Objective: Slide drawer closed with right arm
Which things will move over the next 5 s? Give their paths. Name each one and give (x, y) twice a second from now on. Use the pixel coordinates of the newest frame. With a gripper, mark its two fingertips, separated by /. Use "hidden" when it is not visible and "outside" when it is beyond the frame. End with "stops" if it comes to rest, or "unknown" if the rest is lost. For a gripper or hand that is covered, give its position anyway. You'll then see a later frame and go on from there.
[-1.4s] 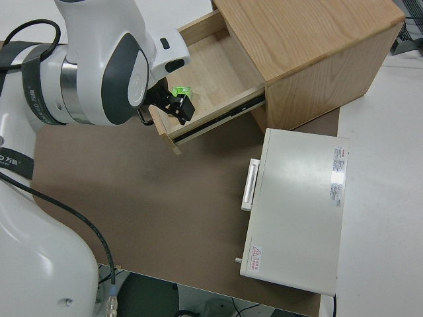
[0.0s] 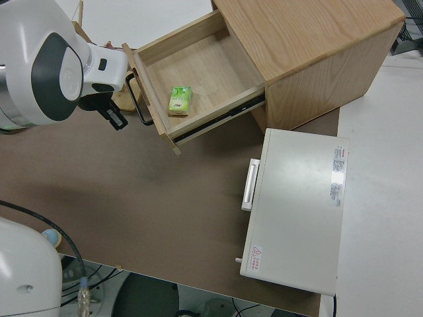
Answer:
wooden drawer with black handle: (194, 81) (194, 81) (194, 81) (197, 79) (201, 77) (211, 73) (225, 66) (235, 59) (239, 56) stops
small green carton: (180, 101) (180, 101) (180, 101) (185, 98) (193, 94) (212, 85) (239, 72) (253, 65) hidden hidden hidden
black robot gripper: (124, 126)/(120, 129) (106, 130)/(102, 133) (117, 127)/(112, 130) (131, 122)/(127, 124) (147, 116)/(142, 119) (171, 108)/(167, 111) (203, 99)/(198, 101) (227, 92)/(222, 95) (236, 90)/(232, 92) (233, 90)/(230, 93) (214, 95)/(211, 97)

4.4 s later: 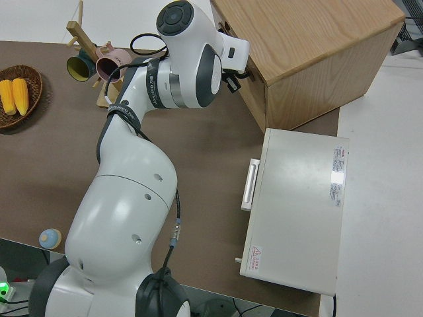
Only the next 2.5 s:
black robot gripper: (237, 89)/(233, 92) (218, 94)/(215, 96) (199, 99)/(196, 101) (198, 107)/(181, 107) (197, 114)/(167, 113) (197, 120)/(157, 117)

